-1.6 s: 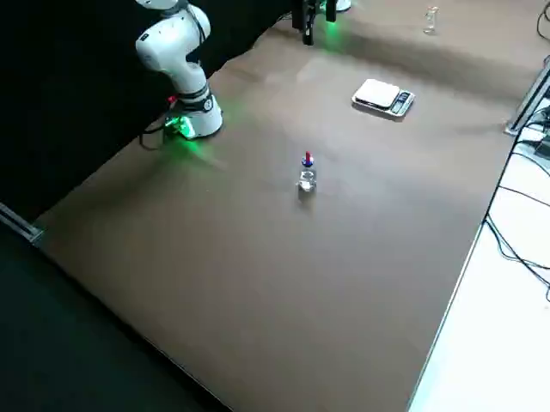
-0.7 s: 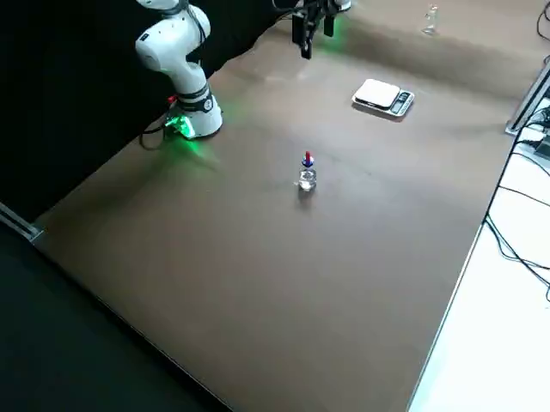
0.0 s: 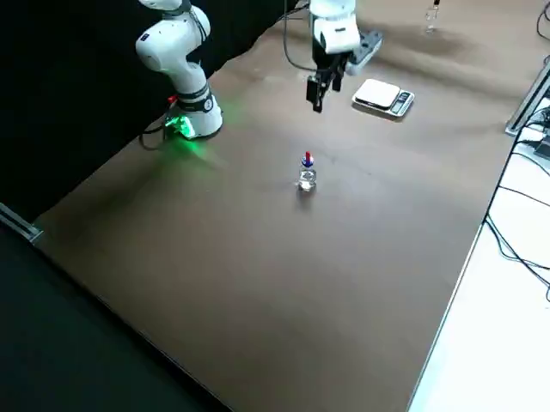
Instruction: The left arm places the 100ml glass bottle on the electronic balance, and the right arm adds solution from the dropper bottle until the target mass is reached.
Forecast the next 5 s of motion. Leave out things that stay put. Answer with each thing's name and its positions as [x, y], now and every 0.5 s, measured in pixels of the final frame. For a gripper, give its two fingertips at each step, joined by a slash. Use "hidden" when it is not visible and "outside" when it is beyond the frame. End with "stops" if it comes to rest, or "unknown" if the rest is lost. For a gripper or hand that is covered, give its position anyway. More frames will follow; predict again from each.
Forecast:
clear glass bottle: [431, 21] [431, 21] [431, 21] [431, 21] [431, 21] [439, 9] [435, 9] [424, 16] [412, 31] [400, 47] [389, 62]
robot's left gripper: [435, 4]/outside [429, 15]/[435, 8] [429, 15]/[434, 10] [429, 14]/[433, 10] [430, 14]/[433, 10] [441, 2]/outside outside [422, 13]/[423, 8] [410, 30]/[411, 23] [397, 40]/[399, 34] [389, 54]/[392, 49]
robot's right gripper: [319, 110]/[335, 90] [320, 138]/[333, 123] [312, 149]/[324, 137] [304, 157]/[314, 147] [304, 159]/[313, 150] [306, 158]/[312, 151] stops

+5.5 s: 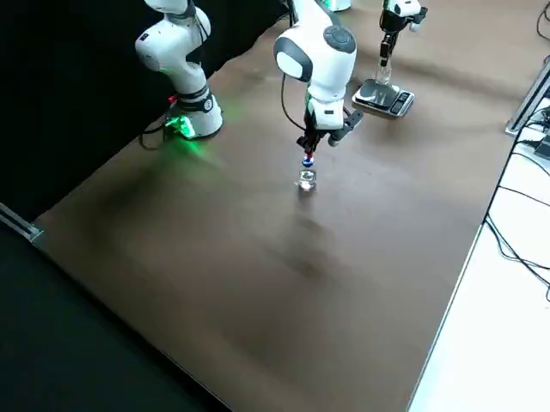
dropper with red bulb: [308, 161] [308, 160] [309, 159] [310, 157] [311, 155] [312, 154] [313, 152] [314, 150] [316, 148] [318, 141] [321, 132]
robot's left gripper: [385, 62]/[388, 57] [382, 68]/[385, 63] [381, 69]/[385, 64] [382, 68]/[387, 61] [395, 51]/[401, 41] [431, 5]/outside outside outside outside outside outside
robot's right gripper: [309, 151]/[312, 148] [310, 151]/[313, 148] [311, 148]/[314, 145] [313, 148]/[316, 144] [314, 145]/[317, 142] [315, 145]/[318, 141] [317, 143]/[320, 140] [317, 141]/[320, 138] [318, 138]/[321, 135] [319, 136]/[322, 132] [322, 131]/[326, 128]

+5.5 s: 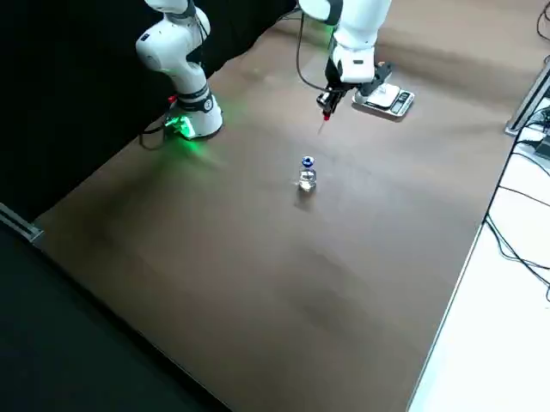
dropper with red bulb: [325, 123] [336, 104] [347, 85] [358, 66] [366, 52] [374, 39] [383, 33] [388, 33] [390, 35] [391, 39] [391, 42]
robot's right gripper: [328, 112]/[331, 109] [342, 89]/[345, 86] [351, 73]/[354, 70] [360, 55]/[363, 53] [367, 37]/[371, 35] [374, 26]/[378, 24] [383, 22]/[387, 20] [388, 23]/[392, 21] [390, 24]/[394, 22] [390, 30]/[394, 28] [391, 34]/[394, 33]

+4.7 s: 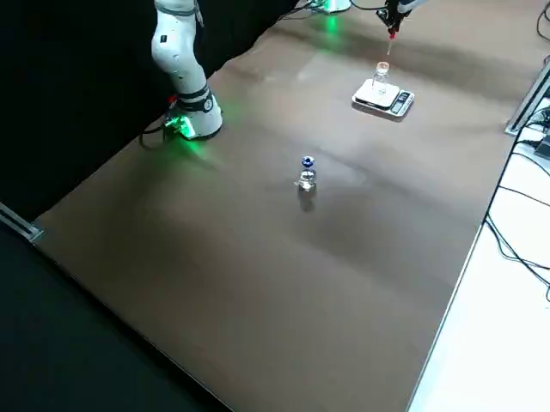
dropper with red bulb: [391, 41] [392, 42] [393, 44] [395, 46] [397, 48] [398, 52] [382, 79] [367, 106] [350, 127] [329, 134] [311, 141]
robot's right gripper: [389, 32]/[393, 30] [391, 34]/[395, 32] [391, 34]/[394, 32] [391, 34]/[394, 33] [391, 34]/[394, 33] [398, 41]/[400, 40] [389, 61]/[392, 60] [376, 87]/[379, 85] [347, 126]/[349, 124] [321, 143]/[323, 140] [312, 132]/[314, 130]

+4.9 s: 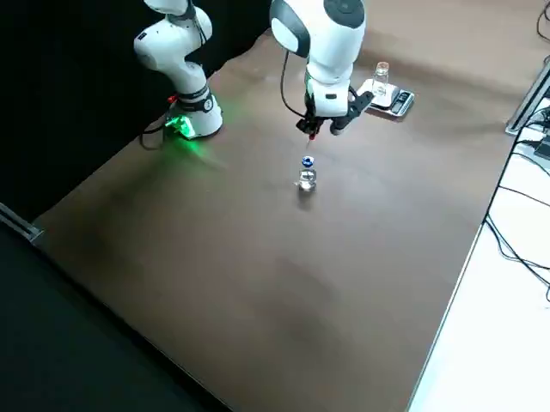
dropper with red bulb: [310, 140] [312, 145] [315, 147] [316, 147] [314, 147] [311, 147] [310, 151] [308, 158] [307, 163] stops
robot's right gripper: [313, 132]/[315, 130] [310, 138]/[312, 136] [316, 139]/[318, 137] [317, 137]/[319, 135] [314, 138]/[316, 136] [313, 139]/[315, 137] [311, 140]/[313, 137] [310, 141]/[314, 136] [311, 139]/[323, 126] [333, 98]/[348, 78] [336, 58]/[351, 37]

